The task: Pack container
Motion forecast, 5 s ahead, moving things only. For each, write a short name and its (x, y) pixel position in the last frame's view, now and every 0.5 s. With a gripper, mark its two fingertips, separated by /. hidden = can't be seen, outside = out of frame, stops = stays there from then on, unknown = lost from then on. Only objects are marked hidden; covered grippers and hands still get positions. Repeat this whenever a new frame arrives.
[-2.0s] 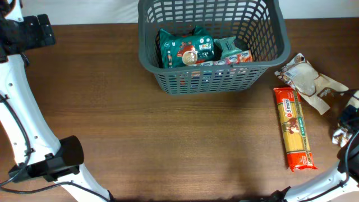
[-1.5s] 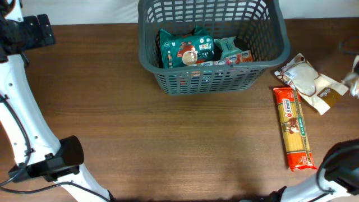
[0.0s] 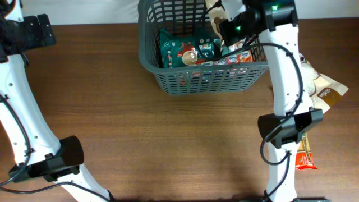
beige mushroom pouch: (221, 24) (215, 43) stops
robot's right gripper: (222, 34)/(223, 34) (218, 43)/(229, 38) (279, 19)/(302, 13) (352, 54)/outside (323, 71)/(340, 85) (316, 67)/(336, 78) (295, 77)/(315, 87) (298, 80)/(307, 85) (298, 81)/(309, 87) (302, 82)/(316, 91) (316, 63)/(331, 72)

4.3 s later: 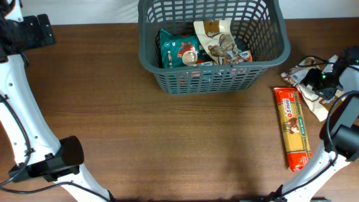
beige rice pouch: (317, 88) (317, 87) (318, 86) (318, 85) (318, 85) (318, 85) (318, 85) (318, 85) (317, 84) (317, 83) (317, 80)
robot's right gripper: (301, 83)/(315, 92) (313, 65)/(328, 74) (312, 70)/(327, 80) (296, 76)/(313, 79) (316, 60)/(339, 57) (313, 95)/(335, 89) (310, 108)/(332, 97) (310, 104)/(331, 92) (309, 100)/(329, 87) (307, 96)/(328, 84) (306, 94)/(326, 82)

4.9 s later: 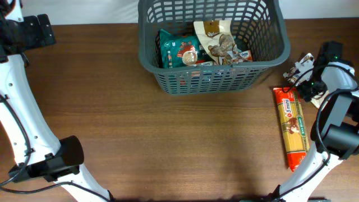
beige rice pouch: (316, 81) (320, 76) (323, 74) (323, 73) (322, 72) (323, 74) (323, 75) (322, 76) (322, 76) (321, 75) (314, 77)
robot's right gripper: (305, 97)/(325, 84) (311, 88)/(322, 82) (314, 87)/(319, 84) (315, 86)/(315, 86) (313, 71)/(313, 71) (302, 71)/(322, 71) (300, 71)/(313, 77) (318, 72)/(330, 84) (307, 67)/(318, 83) (303, 71)/(310, 82) (298, 74)/(302, 82)

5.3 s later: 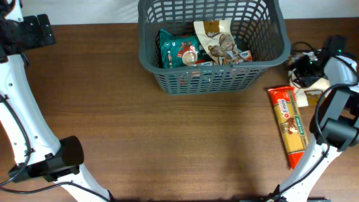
beige rice pouch: (310, 79) (307, 77) (307, 77) (307, 77) (307, 77) (307, 77) (307, 76) (307, 75) (294, 74) stops
robot's right gripper: (285, 69)/(292, 79) (295, 47)/(304, 59) (313, 49)/(334, 55) (315, 59)/(341, 58) (308, 78)/(332, 81) (311, 76)/(336, 79) (311, 75)/(335, 78) (299, 74)/(318, 76) (294, 68)/(306, 70) (302, 75)/(312, 76) (305, 77)/(307, 77)

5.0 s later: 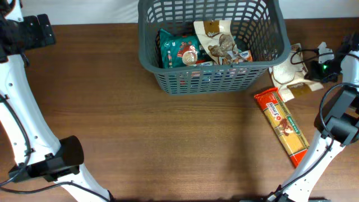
beige rice pouch: (292, 72) (291, 71) (290, 70) (289, 70) (289, 70) (289, 70) (289, 70) (290, 69) (291, 67) (309, 49) (302, 26)
robot's right gripper: (305, 77)/(306, 77) (305, 74)/(305, 74) (315, 55)/(316, 55) (314, 55)/(330, 62) (295, 61)/(311, 66) (288, 63)/(305, 67) (289, 68)/(305, 72) (295, 70)/(298, 71) (299, 71)/(299, 71) (323, 46)/(323, 46) (347, 4)/(347, 4)

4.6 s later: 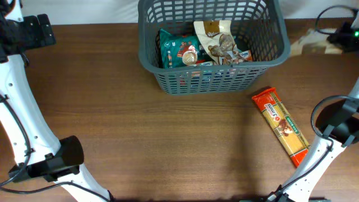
beige rice pouch: (314, 44) (297, 19) (271, 6) (238, 26) (234, 42) (234, 47) stops
robot's right gripper: (331, 35)/(331, 35) outside outside (250, 10)/(250, 10) (232, 31)/(243, 29) (252, 12)/(267, 9) (320, 25)/(338, 25) (303, 107)/(335, 109) (280, 116)/(309, 111) (280, 122)/(304, 117) (275, 128)/(298, 123)

